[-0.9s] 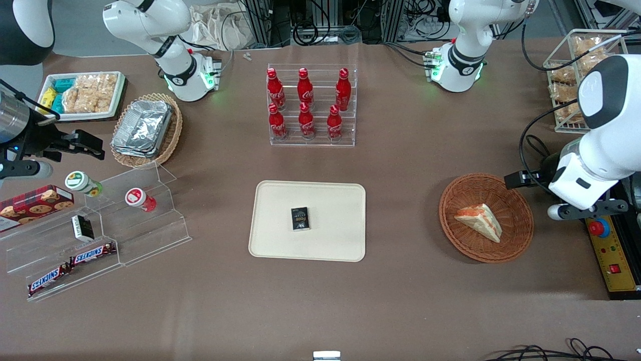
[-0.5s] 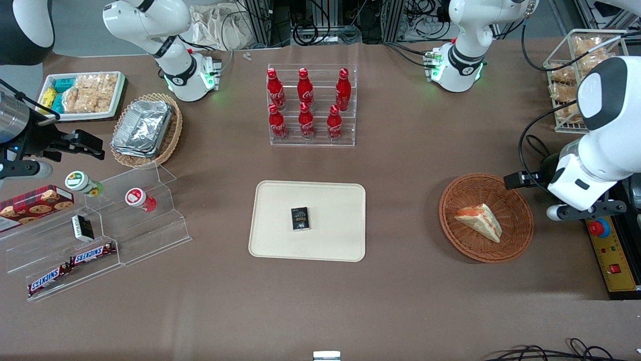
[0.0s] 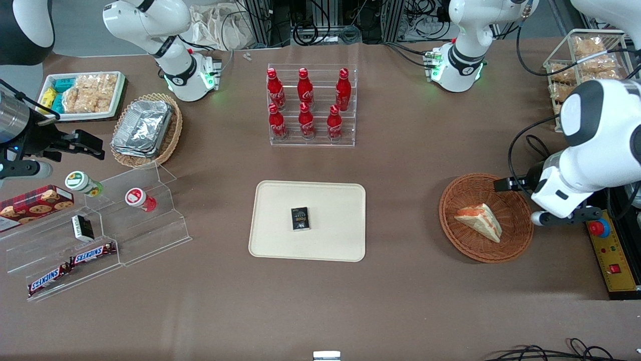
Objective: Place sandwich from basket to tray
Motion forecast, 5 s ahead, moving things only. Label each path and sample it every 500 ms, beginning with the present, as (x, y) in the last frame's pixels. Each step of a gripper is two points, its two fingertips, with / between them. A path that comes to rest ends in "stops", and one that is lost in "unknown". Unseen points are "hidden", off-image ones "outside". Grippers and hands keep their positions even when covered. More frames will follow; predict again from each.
wrapped triangular sandwich: (480, 221) (480, 221) (480, 221) (480, 221) (480, 222) (492, 210) (479, 203) (441, 194) hidden hidden hidden
gripper: (498, 193)/(532, 188) (491, 216)/(515, 202) (485, 231)/(504, 212) (478, 232)/(495, 213) (480, 228)/(487, 219) (494, 216)/(500, 209) (485, 205)/(489, 200) (414, 185)/(421, 183) (365, 192)/(371, 193) (358, 206)/(363, 207) (350, 207)/(356, 208)

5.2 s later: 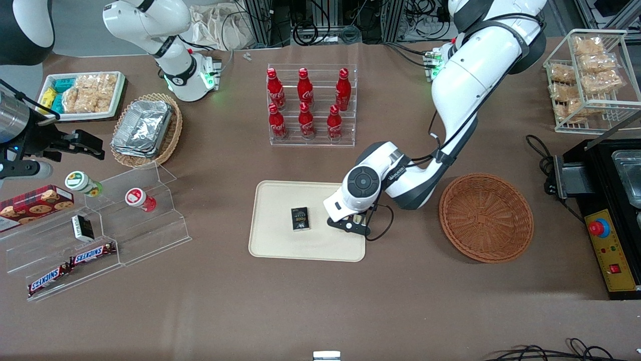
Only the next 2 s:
gripper: (350, 207)/(356, 209) (346, 207)/(360, 210) (365, 207)/(394, 209) (418, 194)/(451, 199) (484, 184)/(521, 187)

